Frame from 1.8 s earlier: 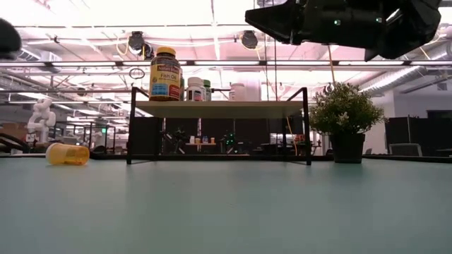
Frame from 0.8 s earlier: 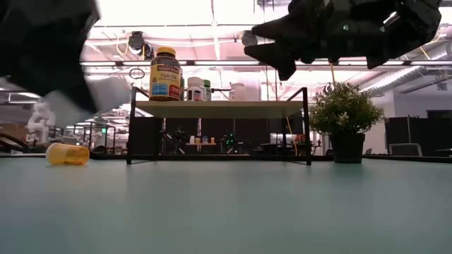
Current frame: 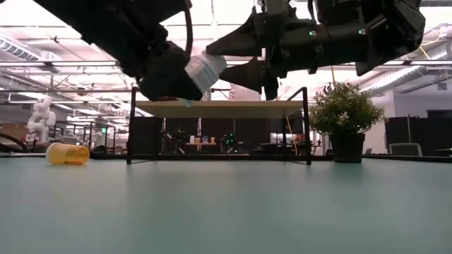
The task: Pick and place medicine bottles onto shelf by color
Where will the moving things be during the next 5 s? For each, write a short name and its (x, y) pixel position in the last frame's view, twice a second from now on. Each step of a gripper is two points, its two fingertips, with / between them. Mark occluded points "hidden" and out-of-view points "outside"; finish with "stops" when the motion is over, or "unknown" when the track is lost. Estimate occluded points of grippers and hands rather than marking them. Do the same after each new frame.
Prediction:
white bottle with blue label: (198, 77) (204, 74) (217, 79) (229, 83) (239, 87) (239, 87) (239, 87) (239, 88) stops
robot's left gripper: (190, 84)/(201, 95) (196, 79)/(208, 90) (169, 87)/(177, 87) (130, 86)/(139, 90) (131, 85)/(142, 91) (131, 85)/(142, 91) (131, 85)/(141, 91) (125, 86)/(136, 90) (125, 85)/(136, 90) (122, 86)/(134, 93) (82, 88)/(102, 103)
robot's right gripper: (206, 50)/(214, 74) (208, 53)/(212, 67) (207, 64)/(210, 67) (236, 55)/(236, 57) (237, 78)/(235, 78) (237, 81)/(233, 80) (236, 61)/(233, 60) (250, 65)/(249, 67) (244, 90)/(243, 88) (243, 87)/(244, 85) (233, 79)/(233, 79)

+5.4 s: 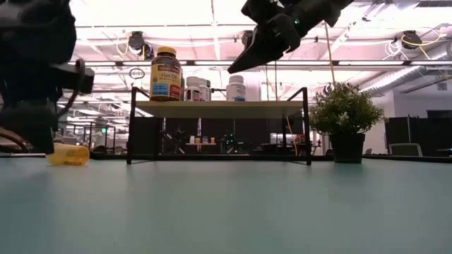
robot's left gripper: (55, 131)/(51, 154) (63, 127)/(58, 144) (64, 133)/(71, 147) (62, 140)/(72, 149) (61, 144)/(68, 149) (68, 147)/(68, 148) (102, 132)/(84, 135) (99, 133)/(89, 141) (95, 136)/(97, 144) (62, 145)/(84, 155) (60, 130)/(83, 143)
robot's right gripper: (231, 70)/(229, 71) (237, 81)/(234, 82) (241, 87)/(238, 88) (241, 87)/(238, 88) (241, 87)/(238, 88) (241, 87)/(237, 88) (242, 89)/(238, 89) (246, 93)/(242, 93) (250, 97)/(246, 97) stops

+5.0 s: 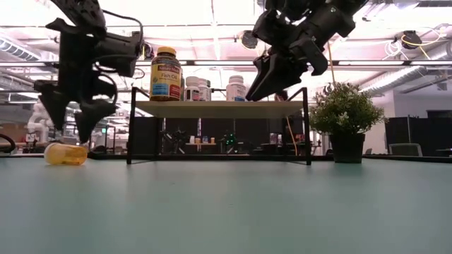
orange pill bottle: (66, 155) (61, 155) (72, 155) (80, 155) (81, 155) (78, 155) (77, 155) (79, 155) (97, 142) (136, 108) (160, 88)
robot's left gripper: (60, 130)/(83, 143) (42, 146)/(70, 160) (51, 157)/(73, 170) (55, 163)/(66, 169) (68, 139)/(75, 139) (79, 116)/(94, 124) (73, 145)/(92, 155) (66, 160)/(81, 164) (69, 161)/(79, 165) (138, 113)/(135, 101) (161, 109)/(155, 105)
robot's right gripper: (251, 98)/(247, 98) (254, 100)/(249, 100) (254, 100)/(249, 100) (254, 100)/(250, 100) (254, 100)/(250, 100) (252, 98)/(248, 98) (251, 97)/(247, 98) (251, 97)/(247, 98) (236, 87)/(234, 90) (223, 54)/(218, 68) (174, 56)/(172, 73)

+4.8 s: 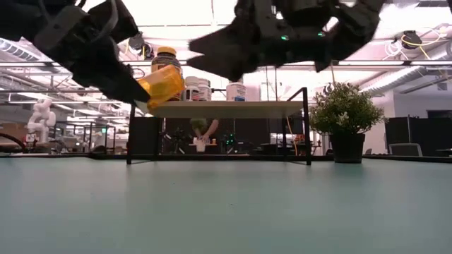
orange pill bottle: (159, 88) (161, 87) (163, 86) (165, 83) (171, 78) (188, 53) (204, 16) (207, 7) (211, 3) (213, 2) (206, 9)
robot's left gripper: (154, 106)/(149, 99) (161, 111)/(155, 108) (165, 104)/(159, 100) (166, 104)/(161, 97) (163, 102)/(159, 87) (162, 95)/(146, 79) (191, 48)/(186, 14) (208, 50)/(213, 53) (208, 13)/(213, 23) (218, 1)/(222, 13) (189, 19)/(195, 33)
robot's right gripper: (190, 45)/(189, 62) (173, 64)/(172, 78) (171, 65)/(172, 77) (172, 65)/(172, 74) (182, 66)/(180, 82) (205, 32)/(197, 54) (222, 7)/(211, 31) outside/(211, 23) outside/(212, 17) outside/(212, 16) (225, 2)/(213, 27)

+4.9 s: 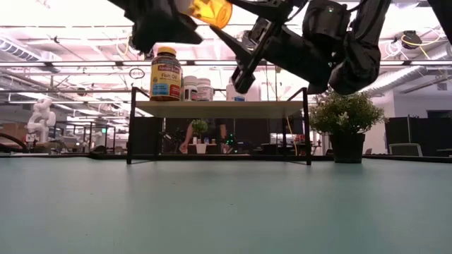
orange pill bottle: (205, 8) (210, 10) (218, 0) (213, 3) (230, 33) (253, 41) (258, 50) (255, 52) (251, 54) (244, 69) (242, 72)
robot's left gripper: (200, 26)/(205, 39) (196, 14)/(197, 26) outside (218, 7)/(217, 22) (187, 32)/(190, 41) (219, 46)/(229, 21) (249, 64)/(263, 22) (254, 72)/(270, 29) (256, 66)/(266, 38) (247, 72)/(256, 58) (246, 76)/(249, 77)
robot's right gripper: outside/(211, 25) (223, 0)/(212, 25) outside/(214, 14) outside/(211, 21) (244, 12)/(231, 31) (259, 41)/(258, 33) (265, 63)/(263, 38) (258, 71)/(255, 45) (256, 68)/(254, 42) (258, 53)/(259, 43) (271, 24)/(259, 43)

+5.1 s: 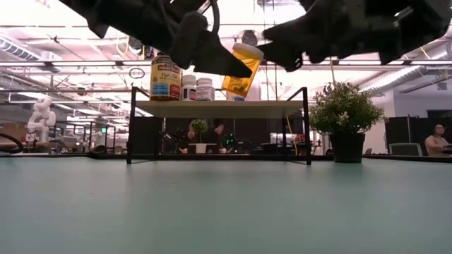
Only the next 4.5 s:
orange pill bottle: (242, 71) (239, 76) (245, 79) (242, 70) (241, 80) (240, 89) stops
robot's left gripper: (247, 73)/(251, 74) (245, 78)/(250, 77) (235, 92)/(247, 86) (210, 125)/(225, 123) (213, 121)/(228, 119) (216, 119)/(231, 116) (209, 64)/(222, 52) outside (131, 36)/(131, 36) (118, 49)/(118, 49)
robot's right gripper: (263, 34)/(252, 50) (235, 60)/(231, 67) (238, 62)/(237, 65) (232, 60)/(236, 60) (235, 76)/(241, 78) (232, 77)/(238, 79) (237, 57)/(244, 64) (312, 12)/(298, 33) outside/(354, 2) (369, 18)/(369, 18)

